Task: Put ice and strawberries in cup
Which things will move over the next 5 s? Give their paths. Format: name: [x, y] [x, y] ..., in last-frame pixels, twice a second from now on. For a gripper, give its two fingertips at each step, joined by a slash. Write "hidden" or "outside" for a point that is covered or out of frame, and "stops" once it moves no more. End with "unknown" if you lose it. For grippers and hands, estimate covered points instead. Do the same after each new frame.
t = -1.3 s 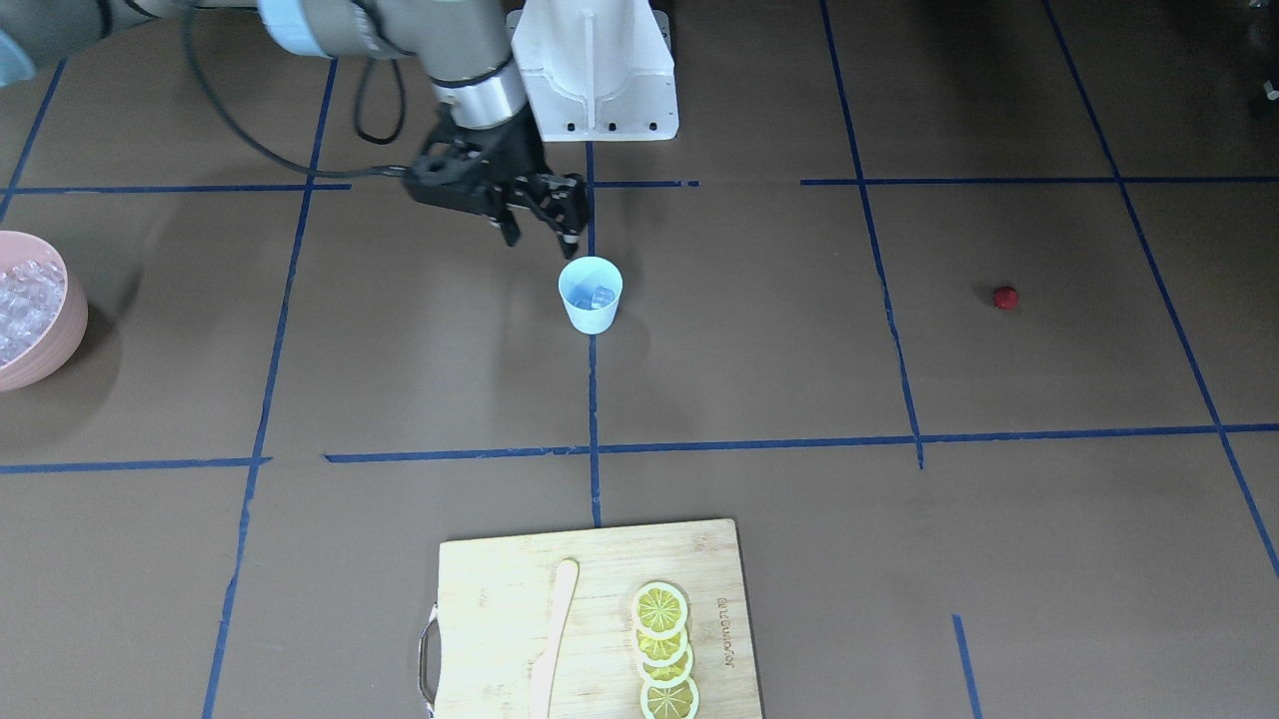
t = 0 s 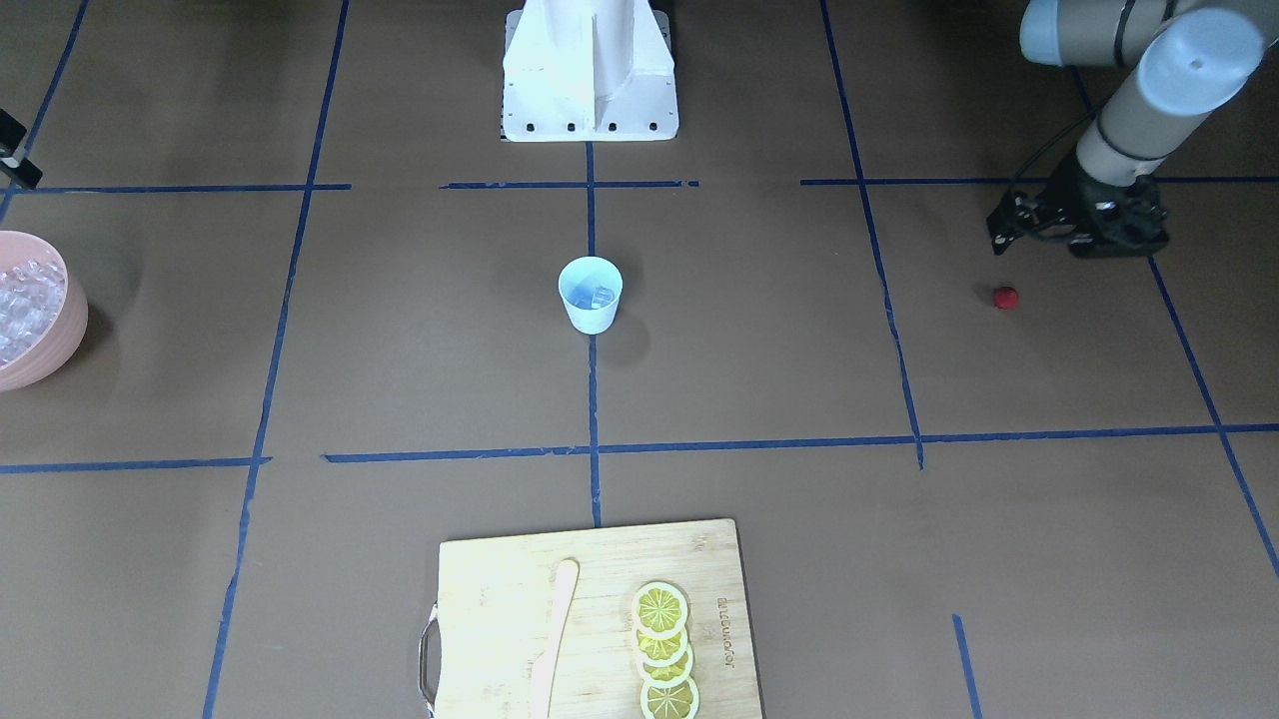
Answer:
red strawberry: [1005, 298] [1005, 298] [1005, 298] [987, 294] [899, 276] [812, 259] [696, 249] [604, 250] [592, 272] [580, 293] [578, 298]
right gripper: [997, 252]/[1059, 250] [986, 281]/[1042, 282] [983, 302]/[1028, 304] [975, 300]/[1001, 300] [887, 281]/[912, 281] [800, 263]/[824, 263] [683, 253]/[708, 253] [590, 250]/[620, 250] [579, 259]/[620, 259] [568, 268]/[620, 268] [676, 260]/[734, 263]

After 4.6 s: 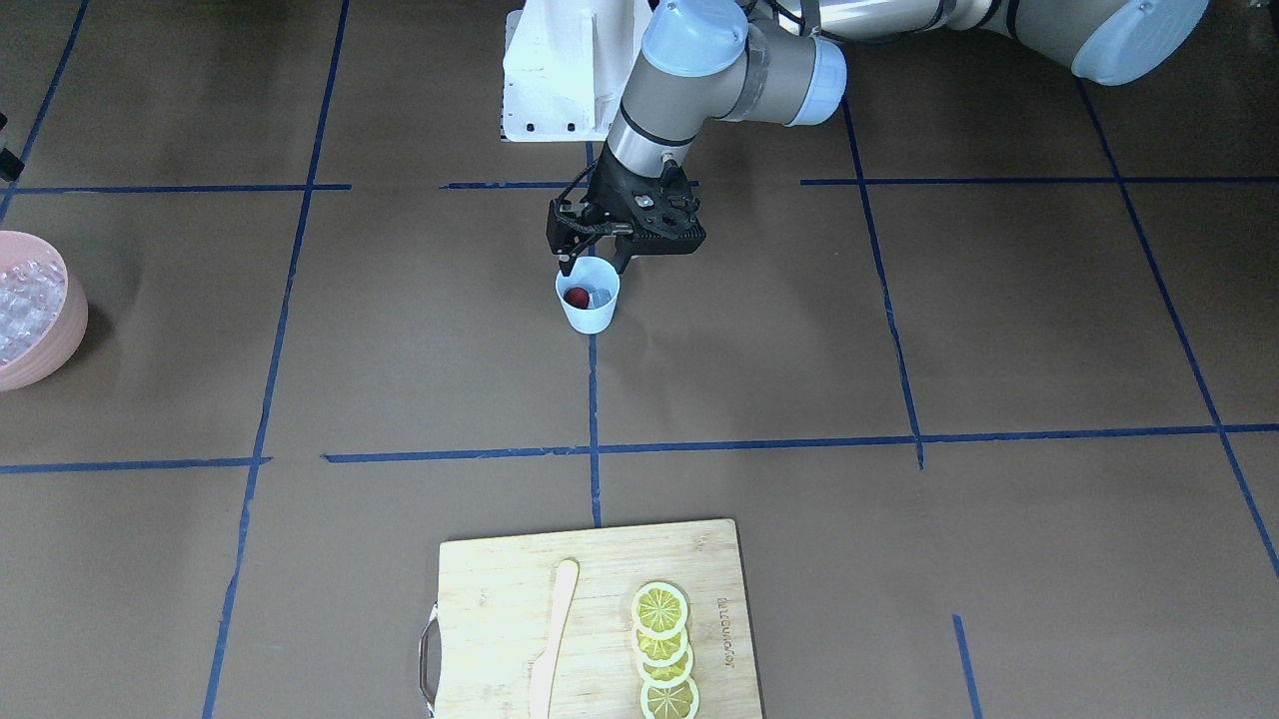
right gripper: [566, 270]/[620, 270] [705, 257]/[765, 261] [845, 245]/[910, 252] outside outside outside outside outside outside outside outside

